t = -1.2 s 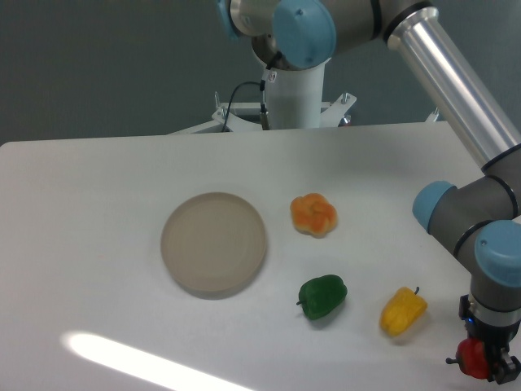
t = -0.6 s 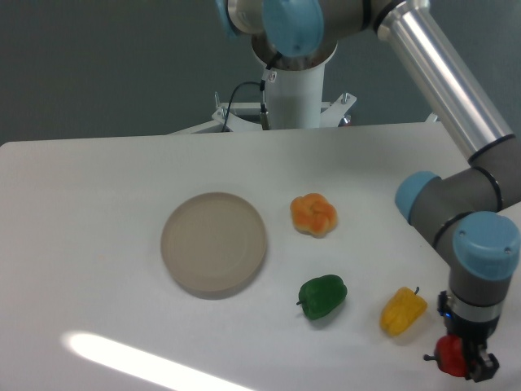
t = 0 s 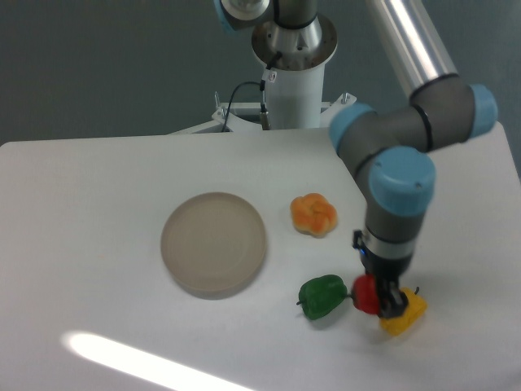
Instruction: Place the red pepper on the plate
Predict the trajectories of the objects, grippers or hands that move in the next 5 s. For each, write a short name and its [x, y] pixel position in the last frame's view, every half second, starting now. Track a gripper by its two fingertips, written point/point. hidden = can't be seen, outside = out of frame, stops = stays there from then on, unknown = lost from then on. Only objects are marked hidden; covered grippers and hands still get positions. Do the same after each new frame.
red pepper: [371, 294] [300, 222] [241, 211] [217, 226] [215, 240] [215, 245] [216, 247] [217, 245] stops
gripper: [386, 315]/[377, 294] [315, 240]/[307, 222] [245, 214]/[237, 198] [222, 239]/[214, 223] [223, 252]/[216, 235] [222, 256]/[215, 240] [223, 258]/[215, 241] [223, 256]/[215, 238] [223, 252]/[215, 234] [227, 257]/[212, 226] [230, 255]/[214, 221]

